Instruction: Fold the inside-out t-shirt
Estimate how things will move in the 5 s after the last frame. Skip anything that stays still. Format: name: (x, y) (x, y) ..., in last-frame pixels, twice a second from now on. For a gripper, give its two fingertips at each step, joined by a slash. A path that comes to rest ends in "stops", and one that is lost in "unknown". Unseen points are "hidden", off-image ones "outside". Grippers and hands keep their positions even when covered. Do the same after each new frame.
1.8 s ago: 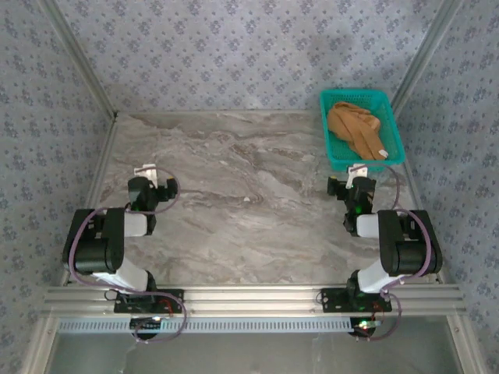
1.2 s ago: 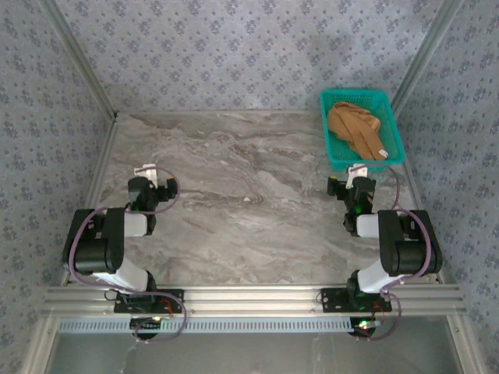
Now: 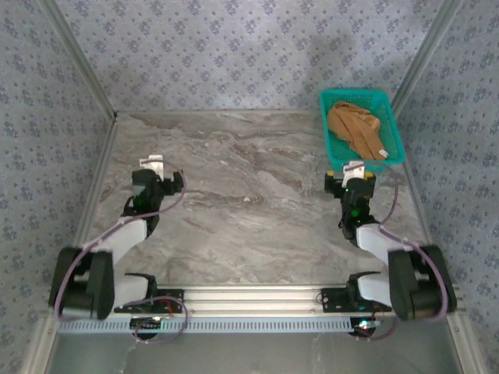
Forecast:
orange t-shirt: (356, 129) (356, 129) (356, 129) (355, 129) (355, 126) (352, 117) (305, 115) (246, 132) (252, 150) (257, 165) (257, 165)
robot's left gripper: (147, 171)/(175, 170) (157, 191)/(182, 183) (148, 202)/(173, 190) (151, 203)/(175, 191) (156, 198)/(180, 187) (152, 198)/(177, 187) (156, 197)/(181, 187) (160, 197)/(184, 188) (191, 202)/(214, 198) (232, 205)/(256, 203) (239, 203)/(240, 203)
robot's right gripper: (334, 172)/(363, 174) (356, 138)/(379, 156) (348, 122)/(360, 140) (351, 126)/(353, 138) (355, 125)/(355, 125) (356, 75)/(356, 75) (296, 57)/(296, 57) (265, 96)/(265, 96) (268, 133)/(284, 138) (285, 170)/(300, 175) (277, 160)/(290, 165)

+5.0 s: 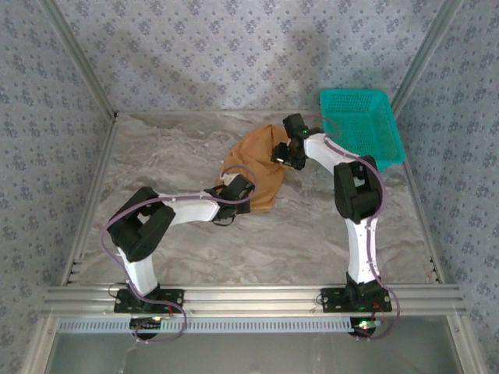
orange t-shirt: (257, 165) (232, 168) (221, 178) (235, 175) (235, 175) (233, 175) (230, 175) (228, 173) (228, 178) (230, 181) (237, 181)
robot's left gripper: (239, 202)/(240, 202) (184, 177)/(184, 177) (127, 157)/(127, 157) (152, 164)/(168, 154) (174, 217)/(190, 210) (180, 220)/(195, 213) (183, 218)/(185, 217) (178, 186)/(178, 186) (135, 146)/(135, 146) (131, 153)/(131, 153) (147, 160)/(162, 151)
robot's right gripper: (277, 160)/(290, 165) (292, 146)/(292, 146) (308, 136)/(308, 136) (285, 135)/(298, 142) (270, 190)/(287, 193) (260, 207)/(277, 208) (260, 204)/(266, 205) (274, 186)/(274, 186) (302, 154)/(302, 154) (326, 156)/(326, 156) (314, 169)/(314, 169)

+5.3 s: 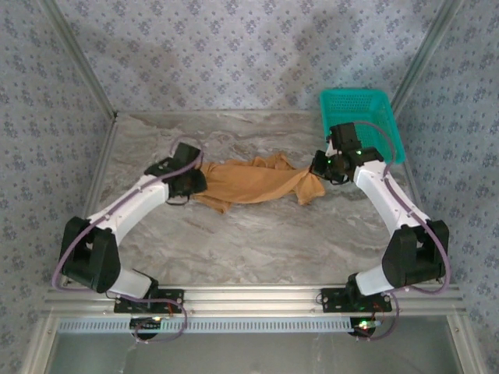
orange t-shirt: (242, 180) (242, 180) (241, 179) (236, 165) (226, 171) (222, 191) (226, 195) (230, 201) (231, 200) (235, 196) (233, 191)
robot's left gripper: (192, 186)/(200, 184) (216, 209)/(225, 207) (218, 196)/(218, 196) (139, 131)/(139, 131) (124, 130)/(124, 130) (104, 111)/(104, 111) (148, 133)/(158, 127) (171, 169)/(188, 160) (171, 189)/(188, 180) stops
robot's right gripper: (314, 170)/(314, 170) (313, 169)/(313, 169) (313, 168)/(313, 168) (325, 140)/(325, 140) (322, 135)/(322, 135) (328, 117)/(328, 117) (287, 115)/(296, 119) (280, 151)/(293, 155) (275, 165)/(281, 166) (274, 128)/(274, 128) (267, 137)/(282, 140)

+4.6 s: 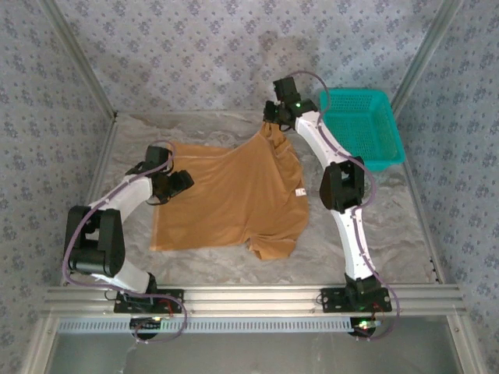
orange t-shirt: (235, 196) (232, 190) (228, 185) (221, 179) (220, 178) (220, 178) (227, 178) (234, 177) (235, 179) (239, 187) (239, 187)
robot's left gripper: (173, 194)/(189, 184) (175, 190)/(190, 180) (172, 191)/(186, 179) (171, 210)/(184, 198) (166, 195)/(182, 182) (169, 204)/(185, 191) (175, 211)/(191, 200) (177, 199)/(194, 188) (189, 199)/(206, 191) (204, 229)/(221, 219) (193, 160)/(208, 148)
robot's right gripper: (269, 115)/(271, 115) (270, 154)/(286, 157) (276, 190)/(291, 193) (263, 141)/(276, 146) (288, 172)/(302, 177) (288, 184)/(288, 184) (305, 148)/(310, 148) (279, 164)/(300, 163) (276, 166)/(293, 172) (270, 143)/(286, 149) (259, 136)/(275, 142)

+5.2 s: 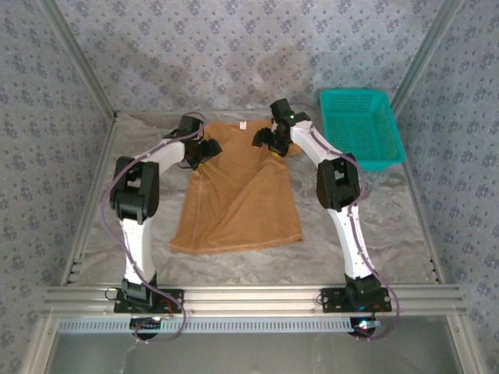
orange t-shirt: (239, 187) (238, 165) (238, 165) (238, 165) (238, 165) (238, 165) (237, 165) (238, 164) (242, 163) (245, 163) (247, 167)
robot's left gripper: (203, 162)/(217, 152) (180, 143)/(193, 133) (194, 170)/(212, 162) (194, 208)/(212, 201) (194, 207)/(212, 200) (193, 206)/(212, 199) (214, 197)/(234, 200) (250, 206)/(267, 224) (242, 186)/(255, 198) (243, 192)/(254, 203) (238, 194)/(250, 204)
robot's right gripper: (257, 146)/(273, 152) (270, 131)/(281, 140) (277, 176)/(284, 177) (285, 210)/(295, 207) (290, 218)/(297, 216) (293, 218)/(294, 218) (292, 210)/(292, 210) (290, 203)/(290, 203) (306, 197)/(306, 197) (309, 198)/(309, 198) (313, 192)/(313, 192)

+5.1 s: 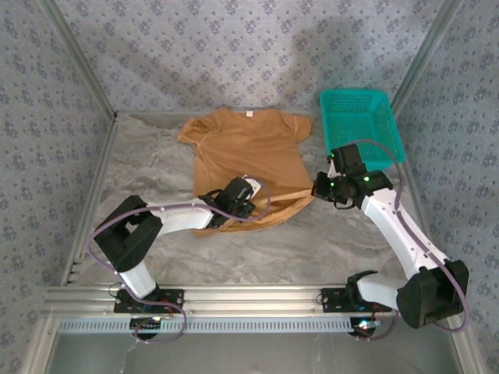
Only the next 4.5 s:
orange t-shirt: (247, 168) (256, 169) (263, 167) (263, 167) (260, 164) (259, 162) (258, 161) (255, 163) (245, 170) (244, 197)
robot's left gripper: (238, 196)/(249, 205) (231, 196)/(231, 196) (261, 188)/(261, 188) (268, 175)/(268, 175) (270, 173)/(270, 173) (256, 160)/(256, 160) (247, 162)/(247, 162) (227, 153)/(227, 153) (195, 159)/(195, 159) (186, 188)/(192, 184)
robot's right gripper: (315, 190)/(315, 190) (326, 187)/(326, 187) (329, 156)/(329, 156) (317, 181)/(330, 186) (275, 203)/(276, 204) (260, 155)/(273, 164) (255, 163)/(265, 169) (261, 168)/(262, 168) (275, 132)/(275, 132) (289, 181)/(289, 181)

